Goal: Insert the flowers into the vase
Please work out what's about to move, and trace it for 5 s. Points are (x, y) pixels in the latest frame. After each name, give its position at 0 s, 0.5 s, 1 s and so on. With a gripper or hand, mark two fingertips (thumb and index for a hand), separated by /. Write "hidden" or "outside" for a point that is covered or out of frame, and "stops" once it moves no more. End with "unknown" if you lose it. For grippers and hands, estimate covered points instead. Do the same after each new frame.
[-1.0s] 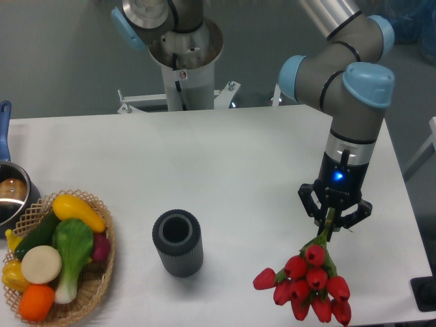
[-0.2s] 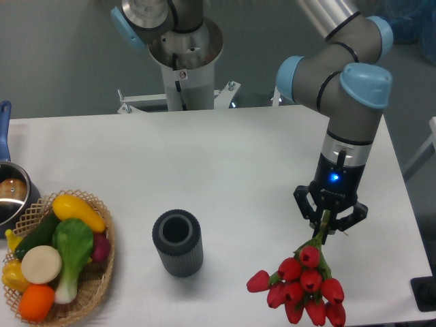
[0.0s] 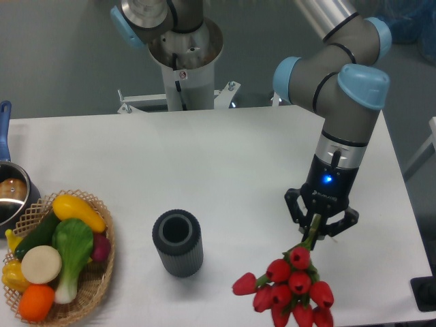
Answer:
red tulip bouquet: (290, 281) (245, 277) (204, 244) (191, 189) (184, 163) (169, 148) (167, 155) (167, 164) (167, 173) (169, 186) (169, 196)
gripper: (317, 245)/(307, 241) (272, 259)/(263, 254) (228, 252)/(220, 245) (206, 228)/(199, 220) (193, 202)/(186, 194) (176, 192)/(169, 185) (175, 197)/(169, 189) (174, 205)/(168, 197) (174, 209)/(168, 201) (174, 215)/(169, 208) (174, 222)/(169, 215)

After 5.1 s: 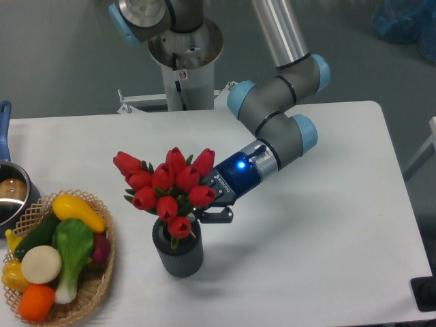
red tulip bouquet: (169, 198) (168, 209) (167, 213) (164, 214) (164, 215) (157, 217) (152, 219) (159, 218) (166, 213) (166, 213) (146, 210)
dark gray ribbed vase: (178, 243) (178, 243) (178, 243) (178, 243) (178, 243) (178, 243) (178, 243) (178, 243) (178, 243) (178, 243) (162, 238)
human hand: outside outside outside outside outside outside outside outside outside (165, 279)/(217, 250) (143, 260)/(187, 236)
gripper: (174, 224)/(169, 216) (174, 230)/(169, 223) (174, 232)/(169, 224) (171, 233)/(166, 225) (172, 234)/(166, 225) (173, 235)/(165, 224) (174, 237)/(164, 222) (191, 241)/(167, 208) (218, 226)/(189, 195) (261, 206)/(227, 183) (339, 171)/(300, 156)

